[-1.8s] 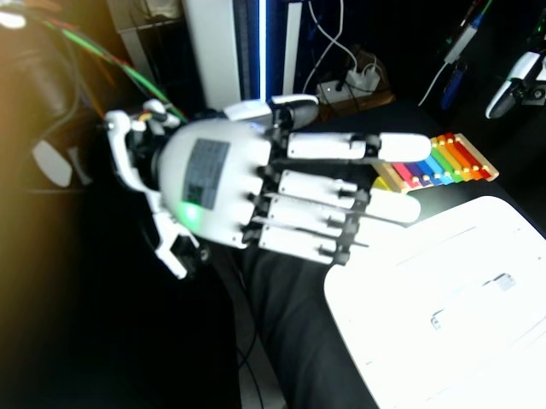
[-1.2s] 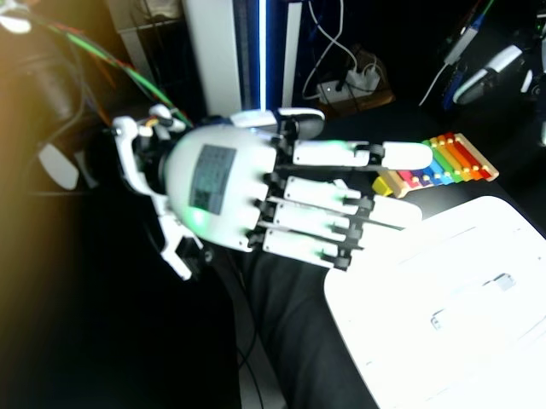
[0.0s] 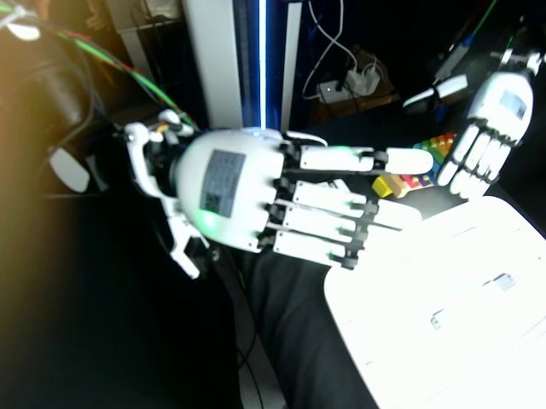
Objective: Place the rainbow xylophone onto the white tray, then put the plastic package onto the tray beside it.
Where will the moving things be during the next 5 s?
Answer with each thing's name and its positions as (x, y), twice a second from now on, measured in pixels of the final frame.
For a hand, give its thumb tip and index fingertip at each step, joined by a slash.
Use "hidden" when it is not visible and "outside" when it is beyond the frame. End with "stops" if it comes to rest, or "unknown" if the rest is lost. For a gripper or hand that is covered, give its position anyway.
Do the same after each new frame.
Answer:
rainbow xylophone: (435, 164) (435, 164) (435, 164) (435, 164) (437, 165) (442, 168) (447, 171) (465, 174) (480, 170) (509, 168) (532, 187)
right robot hand: (406, 107)/(442, 182) (396, 112)/(424, 191) (390, 118)/(417, 197) (388, 122)/(414, 201) (394, 138)/(413, 207) (403, 149)/(413, 210) (410, 150)/(415, 210) (423, 150)/(426, 212) (430, 149)/(439, 207) (463, 151)/(497, 206) (491, 171)/(542, 229)

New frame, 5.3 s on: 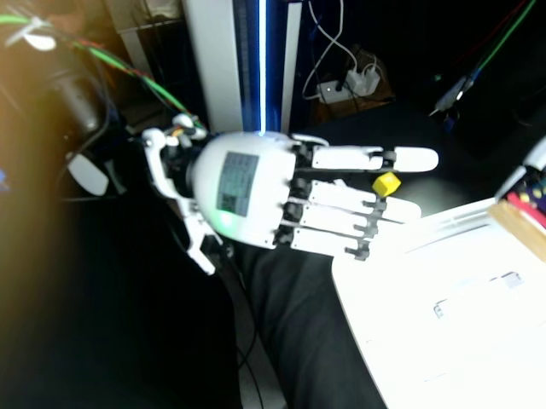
rainbow xylophone: (536, 216) (519, 236) (502, 255) (498, 261) (495, 265) (490, 274) (485, 284) stops
left robot hand: (327, 144)/(435, 159) (329, 143)/(436, 157) (331, 142)/(437, 155) (329, 140)/(437, 153) (328, 140)/(437, 152) (328, 139)/(436, 150) (326, 137)/(436, 148) (318, 129)/(432, 132) (309, 117)/(420, 125) (298, 106)/(402, 125) (287, 124)/(383, 161)
right robot hand: (497, 199)/(544, 264) (474, 222)/(522, 289) (451, 245)/(497, 314) (446, 251)/(491, 321) (444, 254)/(488, 326) (442, 244)/(507, 327) (443, 222)/(542, 321) (478, 180)/(544, 239) (482, 144)/(534, 186) (477, 113)/(513, 149) (470, 107)/(512, 147)

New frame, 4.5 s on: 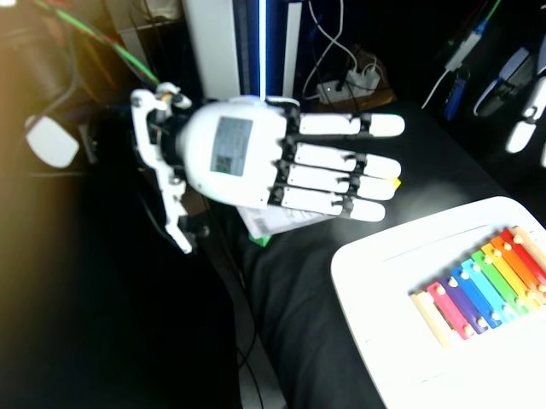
white plastic package: (298, 207) (298, 207) (298, 207) (298, 207) (298, 207) (298, 207) (297, 207) (292, 204) (291, 205) (312, 214) (351, 223)
left robot hand: (298, 106)/(402, 125) (287, 124)/(383, 161) (278, 138)/(367, 188) (275, 146)/(357, 201) (269, 158)/(348, 206) (263, 171)/(340, 210) (262, 185)/(331, 216) (274, 195)/(321, 221) (281, 198)/(320, 223) (307, 201)/(348, 229) (352, 204)/(400, 231)
right robot hand: (477, 113)/(513, 149) (470, 107)/(512, 147) (465, 104)/(510, 147) (461, 104)/(504, 150) (459, 104)/(498, 150) (458, 105)/(493, 149) (456, 105)/(487, 150) (451, 104)/(484, 152) (449, 103)/(486, 153) (452, 104)/(491, 154) (454, 105)/(495, 154)

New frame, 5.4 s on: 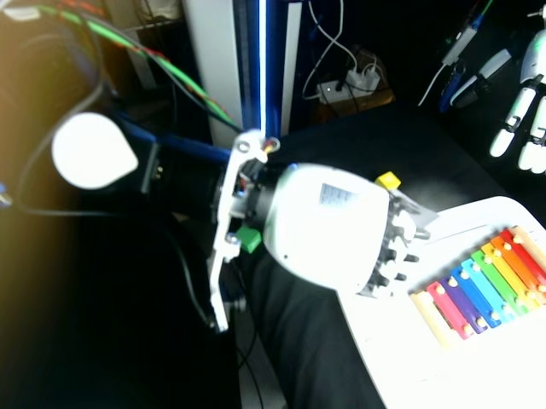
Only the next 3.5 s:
white plastic package: (369, 229) (404, 244) (432, 257) (442, 264) (432, 267) (423, 265) (418, 261) (415, 258)
left robot hand: (371, 207)/(422, 235) (408, 224)/(453, 262) (435, 242)/(485, 273) (444, 247)/(489, 276) (432, 245)/(478, 281) (417, 231)/(490, 279) (405, 211)/(521, 272) (395, 195)/(544, 266)
right robot hand: (453, 105)/(497, 153) (456, 107)/(503, 156) (457, 107)/(505, 157) (459, 109)/(506, 157) (459, 111)/(505, 157) (461, 111)/(513, 156) (464, 110)/(526, 153) (467, 110)/(536, 151)

